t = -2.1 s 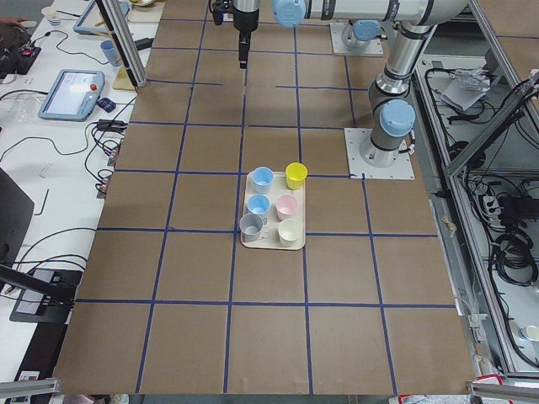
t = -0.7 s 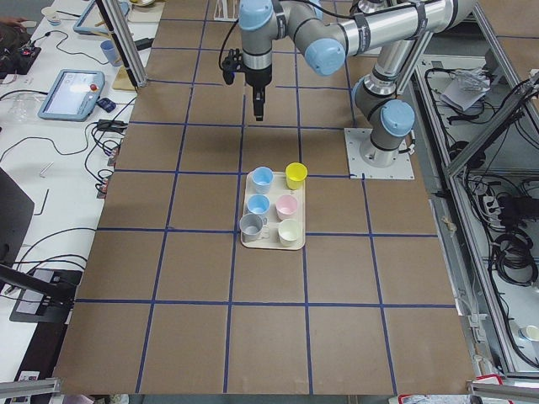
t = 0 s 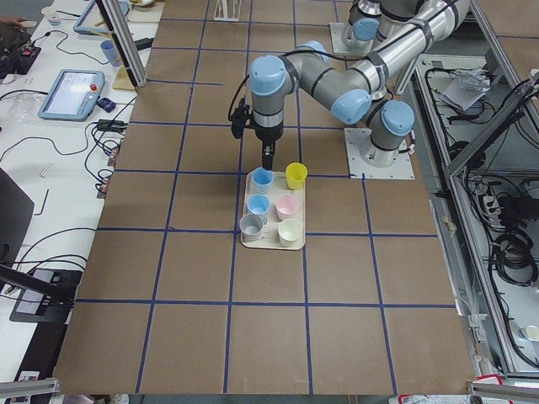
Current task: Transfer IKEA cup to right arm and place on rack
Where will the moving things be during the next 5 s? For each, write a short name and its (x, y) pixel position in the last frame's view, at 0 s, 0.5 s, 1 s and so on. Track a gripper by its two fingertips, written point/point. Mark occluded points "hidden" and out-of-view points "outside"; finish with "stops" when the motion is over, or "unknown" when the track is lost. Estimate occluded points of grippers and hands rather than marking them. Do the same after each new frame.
grey plastic cup: (251, 226) (251, 226) hidden hidden hidden (251, 226) (251, 226) (249, 221) (243, 200) (237, 180) hidden
robot's left gripper: (277, 200)/(280, 175) (267, 240)/(274, 215) (251, 248)/(259, 223) (244, 250)/(253, 226) (243, 247)/(251, 223) (246, 250)/(253, 227) (247, 251)/(253, 231) (250, 243)/(250, 241) (249, 239)/(250, 238) (236, 207)/(237, 206) (227, 119)/(227, 118)

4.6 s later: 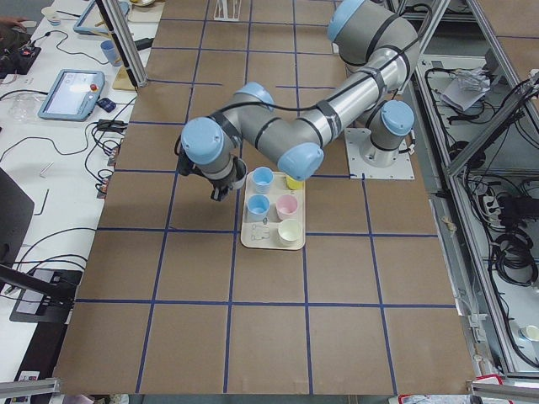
robot's left gripper: (231, 186)/(231, 185) (227, 99)/(228, 98) (231, 41)/(231, 40) (243, 19)/(243, 18) outside outside stops

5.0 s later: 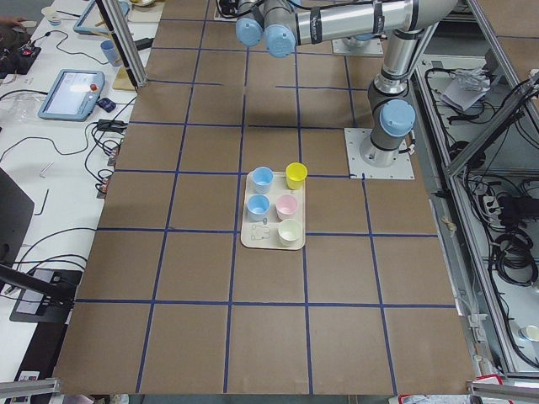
robot's left gripper: outside outside outside outside outside outside outside outside (245, 2)/outside (255, 40)/(260, 18) (252, 62)/(260, 47)

